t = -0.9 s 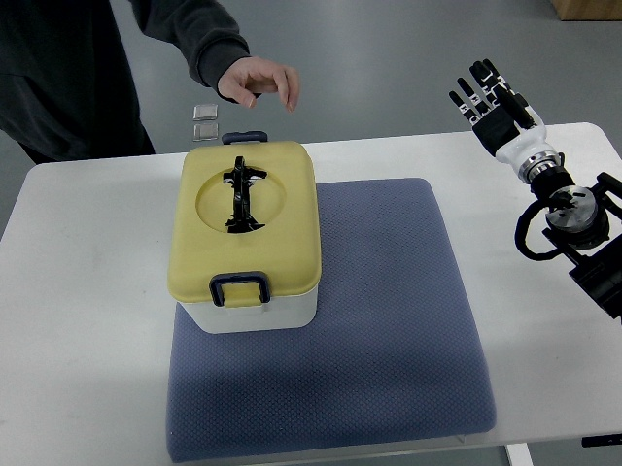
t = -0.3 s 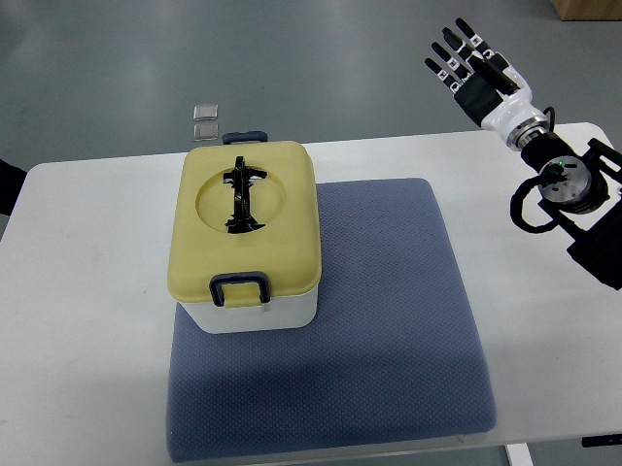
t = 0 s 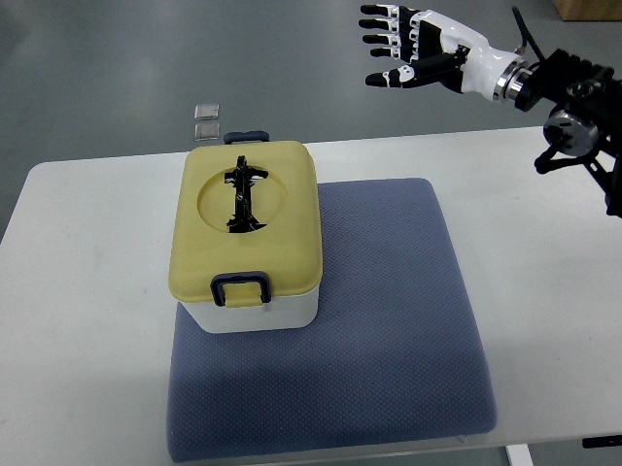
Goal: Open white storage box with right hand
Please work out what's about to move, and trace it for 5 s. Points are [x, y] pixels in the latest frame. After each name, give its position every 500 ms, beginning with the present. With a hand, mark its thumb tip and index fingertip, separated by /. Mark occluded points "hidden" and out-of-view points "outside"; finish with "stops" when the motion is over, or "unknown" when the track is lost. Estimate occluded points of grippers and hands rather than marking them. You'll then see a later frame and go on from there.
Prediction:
yellow lid with black handle: [245, 219] [245, 219] [245, 219] [245, 219] [245, 219] [243, 221] [241, 220] [237, 206] [249, 155] [377, 129] [442, 198]
white and black robot hand: [367, 81]/[362, 9] [339, 155]/[261, 85] [284, 167]/[195, 115] [268, 183]/[187, 131] [250, 196]/[182, 154] [247, 196]/[194, 179] [246, 199]/[202, 190] [251, 181]/[218, 179] [278, 113]/[242, 104] [404, 88]/[372, 80] [473, 166]/[440, 161]

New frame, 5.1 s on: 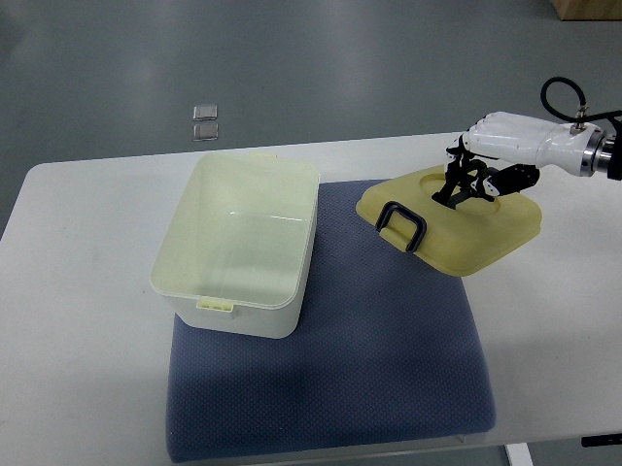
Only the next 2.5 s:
yellow lid with black handle: [450, 216] [424, 248] [412, 271] stops
white and black robot hand: [483, 186]/[450, 182] [447, 224]/[415, 213] [435, 254]/[380, 218] [442, 211]/[394, 150] [429, 73]/[437, 9] [486, 72]/[474, 41]

